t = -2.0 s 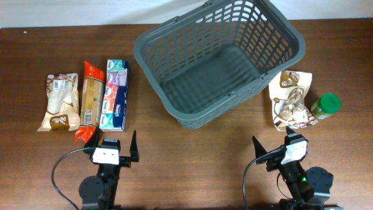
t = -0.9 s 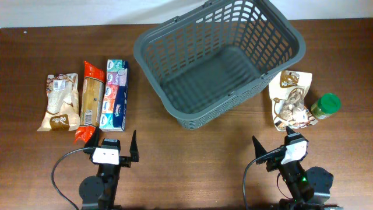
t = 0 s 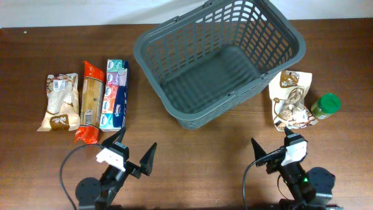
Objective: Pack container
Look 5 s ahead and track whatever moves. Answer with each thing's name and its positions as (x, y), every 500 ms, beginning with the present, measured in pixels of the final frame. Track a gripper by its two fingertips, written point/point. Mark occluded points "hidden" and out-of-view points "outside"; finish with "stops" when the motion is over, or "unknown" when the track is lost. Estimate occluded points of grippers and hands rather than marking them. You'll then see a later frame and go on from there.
grey plastic basket: (219, 63) (219, 63) (219, 63) (219, 63) (219, 63) (219, 63) (219, 63) (219, 63) (219, 62) (220, 58) (224, 54)
robot's left gripper: (127, 129)/(154, 142) (106, 120)/(140, 132) (97, 81)/(132, 93) (92, 69)/(127, 82) (118, 84)/(118, 84) (159, 109)/(159, 109) (194, 127)/(194, 127) (204, 132)/(204, 132) (205, 131)/(205, 131) (195, 122)/(195, 122) (176, 109)/(176, 109)
robot's right gripper: (254, 138)/(283, 129) (276, 136)/(311, 131) (302, 93)/(346, 88) (319, 70)/(335, 70) (304, 58)/(304, 58) (296, 50)/(296, 50) (289, 46)/(289, 46) (281, 46)/(282, 46) (277, 51)/(277, 51) (276, 57)/(276, 57) (266, 63)/(266, 63)

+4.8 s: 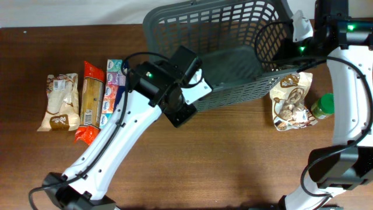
grey plastic basket: (223, 55) (226, 53) (230, 52) (230, 52) (230, 52) (222, 53) (214, 53) (205, 53) (195, 53) stops
robot's left gripper: (182, 112)/(182, 112) (166, 103)/(166, 103) (157, 96)/(157, 96) (130, 102)/(130, 102) (94, 97)/(94, 97) (90, 98)/(90, 98) (90, 97)/(90, 97) (90, 97)/(90, 97) (86, 97)/(94, 96) (78, 96)/(103, 94) (77, 93)/(109, 92)
robot's right gripper: (274, 60)/(274, 60) (258, 65)/(258, 65) (259, 66)/(259, 66) (287, 31)/(287, 31) (342, 33)/(342, 33) (320, 35)/(320, 35) (296, 32)/(296, 32) (281, 33)/(281, 33) (273, 35)/(273, 35) (313, 34)/(316, 36) (319, 31)/(346, 45)

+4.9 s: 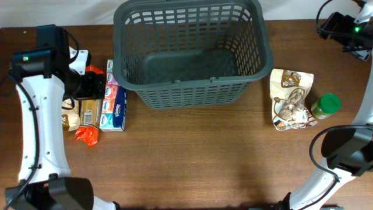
Kleenex tissue multipack: (115, 95) (115, 95) (114, 96) (113, 96) (85, 38) (119, 21) (186, 27) (193, 43) (187, 54) (184, 57) (184, 57)
robot's left gripper: (76, 94)/(105, 93) (95, 104)/(121, 105) (104, 112)/(125, 113) (112, 114)/(115, 114) (88, 58)/(93, 58) outside/(102, 1) (178, 22)/(178, 28) (178, 47)/(178, 52) (167, 34)/(171, 60) (153, 1)/(178, 30) (57, 25)/(99, 30)

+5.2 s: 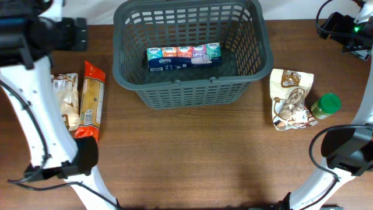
orange spaghetti packet: (91, 103) (91, 103) (91, 103) (92, 106) (97, 111) (61, 44) (150, 27) (186, 43) (185, 69) (182, 78) (182, 78)
robot's left gripper: (39, 35)/(81, 37) (73, 86)/(102, 87) (86, 101)/(111, 101) (89, 110)/(112, 109) (99, 114)/(100, 114) (64, 46)/(66, 46) (156, 19)/(156, 21) (184, 58)/(185, 59) (179, 75)/(179, 76) (178, 40)/(186, 59) (121, 8)/(146, 30)

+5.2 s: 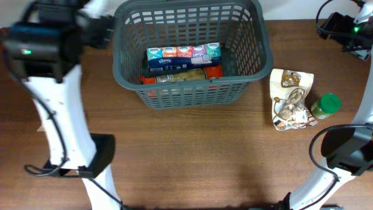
beige pouch of white grains: (61, 103) (61, 103) (61, 103) (61, 103) (61, 103) (62, 104) (67, 101) (74, 98) (78, 96) stops
robot's left gripper: (67, 12)/(100, 25) (30, 68)/(60, 67) (60, 108)/(79, 103) (55, 103)/(74, 98) (57, 109)/(80, 102) (61, 111)/(71, 109) (66, 111)/(66, 111) (74, 106)/(74, 106) (46, 61)/(46, 61) (46, 87)/(74, 82) (51, 90)/(77, 85)

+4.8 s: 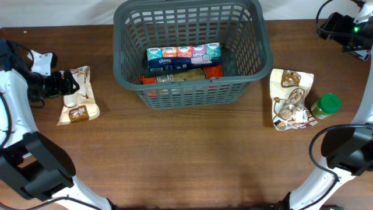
beige pouch of white grains: (78, 96) (78, 96) (78, 96) (78, 96) (77, 96) (74, 94) (73, 92) (69, 79) (69, 29) (144, 44) (204, 55)
robot's left gripper: (54, 93)/(79, 88) (42, 85)/(73, 81) (44, 87)/(74, 82) (45, 87)/(73, 82) (71, 110)/(95, 106) (64, 109)/(89, 105) (76, 108)/(76, 108) (76, 102)/(76, 102) (63, 39)/(63, 39) (145, 30)/(145, 30) (194, 69)/(194, 69)

